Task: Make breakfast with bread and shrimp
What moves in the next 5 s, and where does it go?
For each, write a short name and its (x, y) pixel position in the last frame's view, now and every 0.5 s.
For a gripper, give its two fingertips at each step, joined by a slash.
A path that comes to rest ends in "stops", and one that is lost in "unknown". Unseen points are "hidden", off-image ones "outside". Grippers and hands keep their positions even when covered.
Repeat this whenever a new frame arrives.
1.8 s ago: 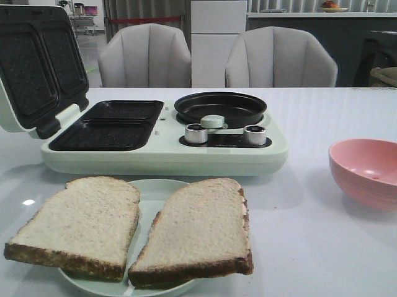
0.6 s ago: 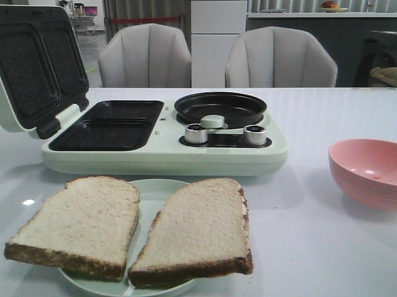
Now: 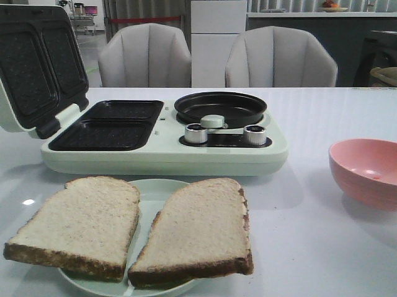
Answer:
bread slice: (78, 226) (78, 226) (78, 226) (78, 226) (78, 226) (84, 203) (87, 61) (104, 28) (118, 48) (122, 74) (127, 99)
left gripper: outside outside outside (12, 187)/(0, 247) (65, 220)/(62, 266) (70, 201)/(68, 232) (55, 52)/(54, 79) (74, 15)/(72, 39) (97, 36)/(94, 57) (104, 68)/(99, 89) (112, 99)/(103, 120)

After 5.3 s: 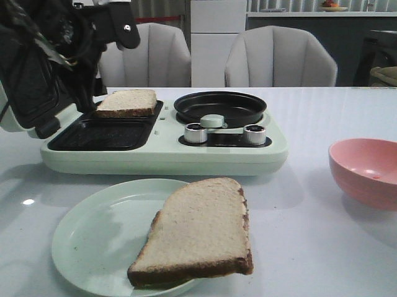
bread slice: (197, 233) (197, 233) (197, 233) (197, 233) (197, 233) (197, 233) (194, 231) (162, 159) (129, 88) (116, 94) (107, 119)
left gripper: (104, 90)/(91, 112) (78, 115)/(42, 140) outside outside outside outside outside outside outside outside outside
right gripper: outside outside outside outside (262, 210)/(319, 231) (227, 219)/(275, 237) (216, 225)/(241, 235) (181, 149)/(203, 161) (146, 74)/(165, 86) (143, 66)/(169, 76) (146, 73)/(182, 81)

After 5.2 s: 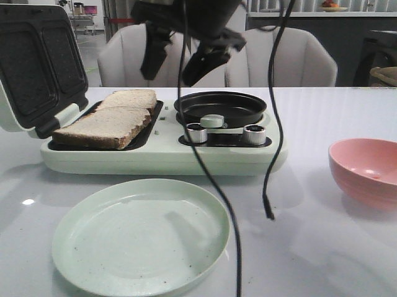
mint green sandwich maker lid: (37, 69) (37, 69) (37, 69) (37, 69) (37, 69) (37, 69) (61, 81) (85, 94) (106, 105) (106, 107) (107, 109)

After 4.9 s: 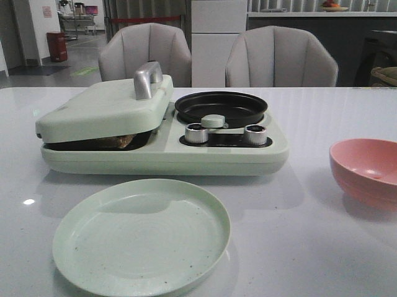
pink bowl: (371, 173) (371, 173) (371, 173) (368, 169) (355, 141) (298, 38) (245, 25) (227, 43) (226, 43) (225, 42) (300, 47)
shrimp: hidden hidden hidden hidden (356, 152) (290, 56) (243, 50) (223, 78) (208, 91) (192, 104) (197, 109)
right gripper: outside outside (394, 163)/(396, 179) (395, 160)/(396, 174) (388, 131)/(392, 144) (317, 26)/(333, 34) (243, 21)/(250, 18) (209, 56)/(208, 42) (207, 56)/(206, 42) (205, 56)/(204, 42) (310, 39)/(310, 40)

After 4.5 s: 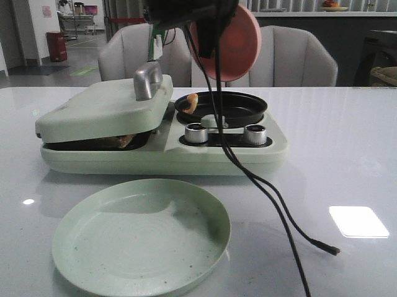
pink bowl: (225, 42) (302, 47) (373, 83) (386, 157) (375, 181) stops
shrimp: (192, 104) (197, 109) (201, 113) stops
right gripper: (205, 56)/(203, 42) (313, 39)/(312, 40) (396, 26)/(396, 38) outside outside outside outside outside outside outside outside

